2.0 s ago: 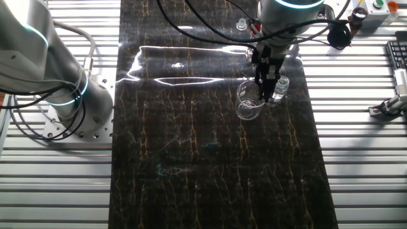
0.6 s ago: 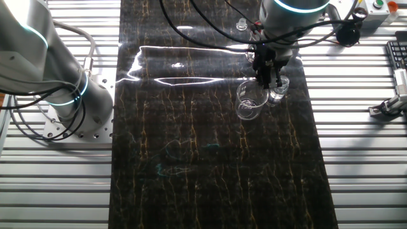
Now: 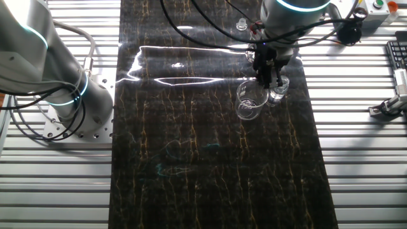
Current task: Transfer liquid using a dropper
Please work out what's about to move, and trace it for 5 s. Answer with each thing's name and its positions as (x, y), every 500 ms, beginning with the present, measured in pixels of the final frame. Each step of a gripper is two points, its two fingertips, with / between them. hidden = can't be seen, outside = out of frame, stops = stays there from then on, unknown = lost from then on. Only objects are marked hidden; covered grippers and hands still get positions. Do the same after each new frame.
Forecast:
gripper: (259, 84)/(259, 84) (259, 76)/(259, 76) (267, 68)/(267, 68) (267, 68)/(267, 68) (266, 68)/(266, 68) (266, 66)/(266, 66) (263, 44)/(263, 45) (263, 29)/(264, 35) (255, 25)/(257, 30) stops

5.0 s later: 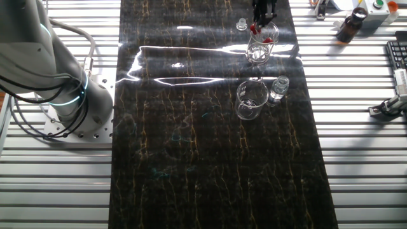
glass dropper with red bulb: (258, 39) (258, 39) (259, 38) (260, 36) (261, 34) (262, 29) (262, 24) (262, 18) (265, 23) (273, 38) (276, 47)
gripper: (256, 24)/(257, 29) (256, 25)/(257, 31) (256, 26)/(258, 31) (257, 27)/(257, 29) (258, 27)/(258, 27) (261, 21)/(262, 21) (262, 15)/(262, 15) (260, 7)/(260, 8) (262, 9)/(262, 10) (270, 28)/(270, 28) (281, 39)/(281, 40)

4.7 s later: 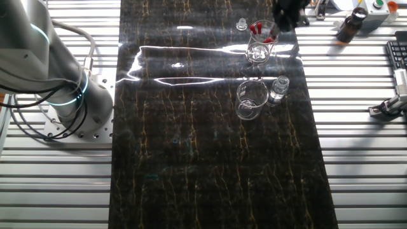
glass dropper with red bulb: (275, 42) (277, 50) (279, 57) (280, 64) (280, 68) (280, 72) stops
gripper: (276, 36)/(277, 37) (281, 44)/(281, 45) (281, 51)/(281, 51) (279, 55)/(279, 55) (279, 60)/(279, 61) (279, 64)/(279, 65) stops

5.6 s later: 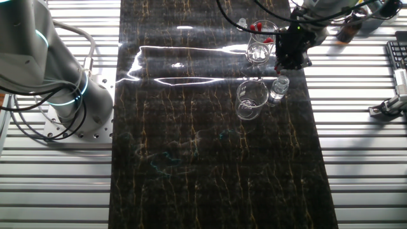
gripper: (278, 70)/(278, 70) (278, 71)/(278, 71) (279, 70)/(279, 71) (278, 67)/(281, 73) (278, 68)/(281, 74) (277, 69)/(281, 75) (277, 71)/(280, 76) stops

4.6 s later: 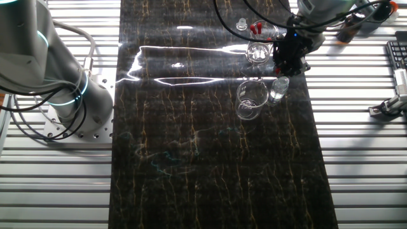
glass dropper with red bulb: (278, 81) (278, 79) (279, 78) (280, 77) (281, 76) (283, 70) (285, 64) (286, 59) (286, 56) (288, 54) (289, 54)
gripper: (275, 73)/(279, 78) (275, 73)/(279, 78) (275, 73)/(279, 78) (275, 73)/(279, 78) (281, 70)/(282, 72) (284, 67)/(286, 69) (287, 60)/(288, 62) (287, 55)/(289, 57) (284, 52)/(286, 54) (286, 51)/(288, 53) (287, 50)/(289, 52)

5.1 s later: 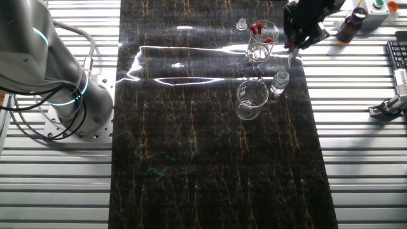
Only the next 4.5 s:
glass dropper with red bulb: (289, 53) (290, 53) (285, 63) (280, 73) (273, 81) (261, 85) (253, 89) (246, 95) (247, 100) (248, 100)
gripper: (287, 51)/(288, 53) (288, 50)/(290, 52) (287, 50)/(288, 52) (284, 65)/(286, 68) (268, 80)/(270, 83) (252, 82)/(254, 85) (247, 84)/(249, 86) (244, 93)/(245, 95) (244, 96)/(246, 98) (246, 96)/(247, 98)

